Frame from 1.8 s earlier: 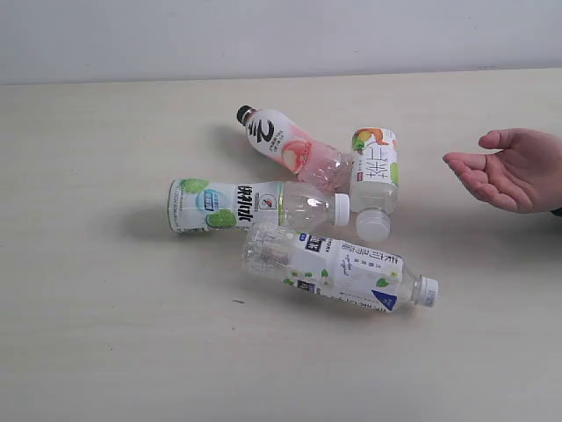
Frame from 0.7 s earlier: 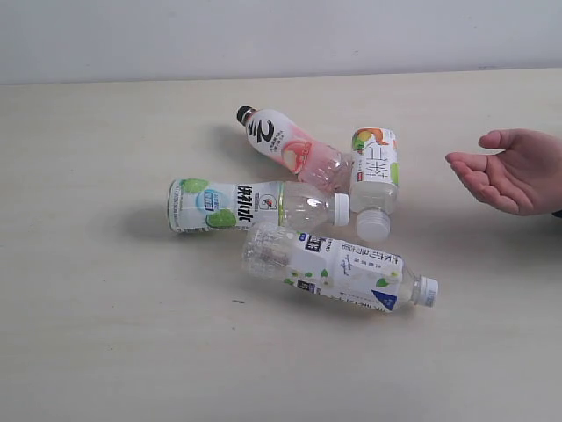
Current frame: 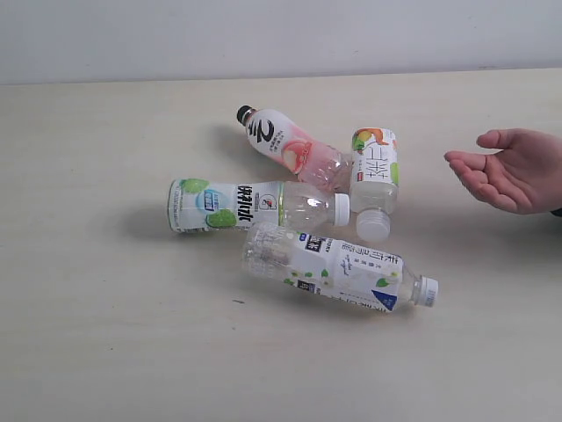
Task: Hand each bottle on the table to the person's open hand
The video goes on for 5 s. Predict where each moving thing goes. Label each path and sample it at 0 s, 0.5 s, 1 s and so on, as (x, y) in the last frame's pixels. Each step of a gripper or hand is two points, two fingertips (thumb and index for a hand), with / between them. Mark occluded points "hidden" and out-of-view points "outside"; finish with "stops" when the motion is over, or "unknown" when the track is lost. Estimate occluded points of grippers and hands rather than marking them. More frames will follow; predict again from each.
clear bottle with white and blue label: (338, 269) (338, 269) (338, 269) (338, 269) (338, 269) (338, 269) (338, 269) (346, 237) (356, 196) (378, 162) (445, 157)
clear bottle with lime label: (256, 207) (256, 207) (256, 207) (256, 207) (256, 207) (256, 207) (256, 207) (255, 209) (255, 213) (254, 217) (254, 223)
robot's right gripper: outside outside (470, 29)/(471, 29) (320, 245)/(325, 230) (290, 373)/(305, 270) (266, 371)/(281, 279) (276, 390)/(286, 298) (277, 390)/(286, 308) (274, 392)/(284, 332) (289, 236)/(332, 186) (386, 154)/(445, 143)

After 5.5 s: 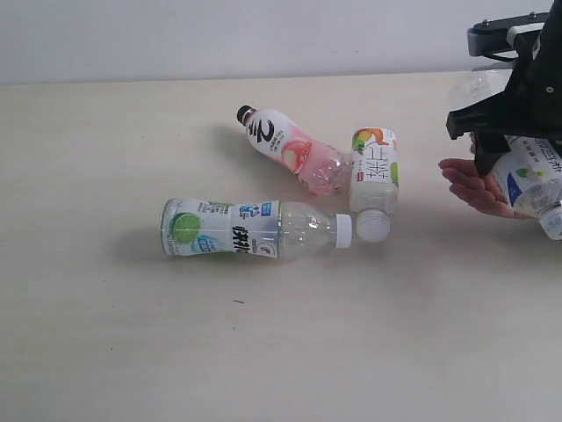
person's hand: (474, 148)/(441, 164) (475, 146)/(442, 161) (476, 144)/(444, 159) (478, 143)/(445, 157) (481, 142)/(448, 156) (486, 142)/(454, 156) outside outside outside outside outside
robot's right gripper: (399, 198)/(454, 182) (402, 193)/(457, 175) (400, 200)/(453, 181) (388, 204)/(456, 176) (380, 147)/(450, 121) (385, 109)/(386, 108) (404, 115)/(404, 115) (431, 142)/(432, 142) (475, 181)/(475, 181) (504, 189)/(504, 188) (513, 207)/(514, 207)

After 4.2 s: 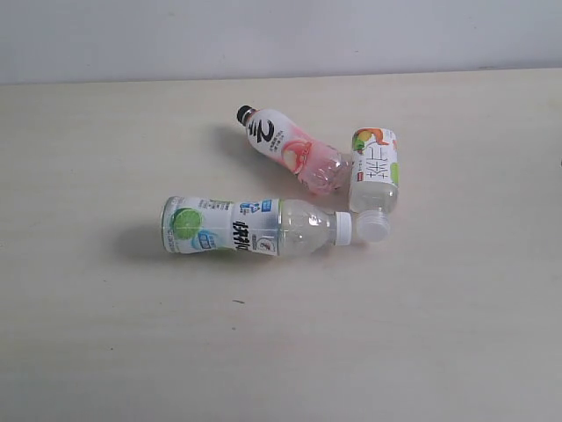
person's hand: outside outside outside outside (433, 163)/(398, 169) (438, 157)/(402, 162) (442, 153)/(406, 158) (442, 154)/(408, 159) (443, 155)/(409, 161) (444, 156)/(411, 162) (446, 157)/(413, 163)
robot's left gripper: outside outside outside outside outside outside outside outside outside (169, 96)/(173, 111) (238, 155)/(235, 222)
robot's right gripper: (502, 190)/(502, 189) (513, 191)/(514, 191) (532, 210)/(532, 210) (559, 208)/(559, 207) outside stops

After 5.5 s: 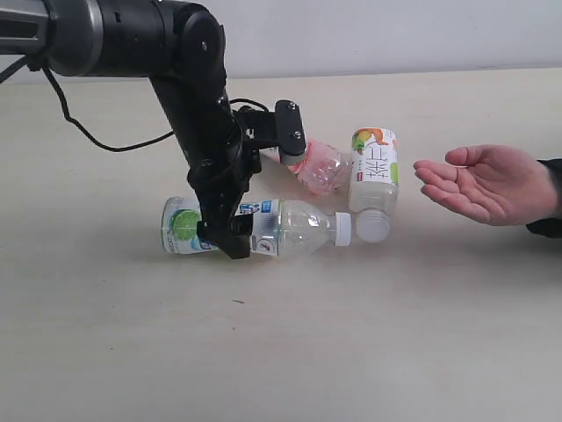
clear bottle with lime label: (253, 227) (248, 227) (238, 227) (241, 213) (260, 180) (379, 139) (469, 130) (490, 164) (488, 184) (491, 184) (489, 178)
person's hand: (448, 157)/(415, 164) (446, 155)/(414, 162) (446, 156)/(414, 164) (445, 155)/(414, 165) (442, 156)/(412, 168) (439, 159)/(407, 170) (437, 161)/(403, 174) (441, 165)/(407, 181) (442, 168)/(408, 188) stops
robot's left gripper: (245, 195)/(244, 257) (246, 210)/(244, 266) (227, 216)/(224, 256) (221, 195)/(224, 237) (227, 174)/(262, 210) (373, 79)/(446, 65) (435, 141)/(503, 114) (465, 183)/(522, 150) (466, 198)/(520, 165) (465, 202)/(521, 168) (471, 189)/(533, 156)

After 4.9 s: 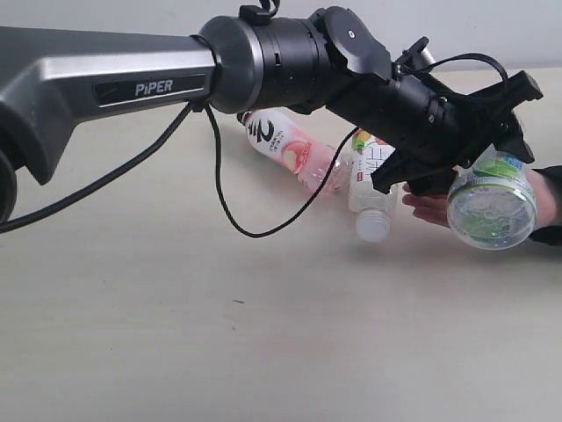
person's hand: (438, 167)/(405, 187) (442, 168)/(408, 191) (438, 166)/(406, 193) (432, 164)/(403, 192) (424, 154)/(391, 191) outside outside outside (450, 170)/(417, 183) (446, 169)/(411, 181) (446, 171)/(407, 187)
robot's left gripper: (472, 191)/(534, 158) (477, 199)/(538, 168) (461, 199)/(550, 156) (450, 197)/(541, 159) (403, 164)/(491, 137) (261, 77)/(337, 90) (194, 35)/(263, 71) (204, 18)/(268, 62) (210, 37)/(270, 79) (255, 77)/(256, 78) (278, 130)/(278, 130)

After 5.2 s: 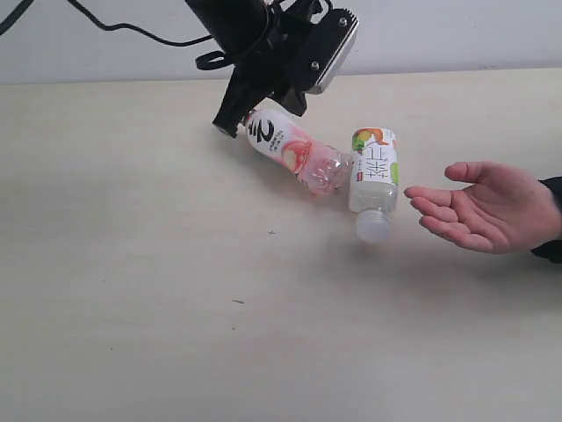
pink peach bottle with black cap: (295, 150) (295, 150) (295, 150) (295, 150) (295, 150) (295, 149) (284, 149) (251, 135) (247, 95) (306, 85) (373, 113)
person's hand: (447, 172)/(407, 192) (449, 172)/(405, 196) (449, 174)/(405, 196) (446, 172)/(404, 193) (444, 170)/(402, 190) (440, 170)/(401, 189) (439, 171)/(400, 189) (438, 172)/(399, 190) (437, 172)/(397, 189) (437, 172)/(396, 190) (437, 173)/(395, 193)
robot's left gripper: (300, 115)/(299, 115) (312, 113)/(301, 131) (319, 97)/(283, 158) (315, 98)/(280, 159) (294, 103)/(265, 159) (299, 114)/(270, 168) (294, 130)/(276, 164) (246, 134)/(225, 165) (213, 81)/(219, 121) (275, 82)/(317, 113) (342, 136)/(405, 143)

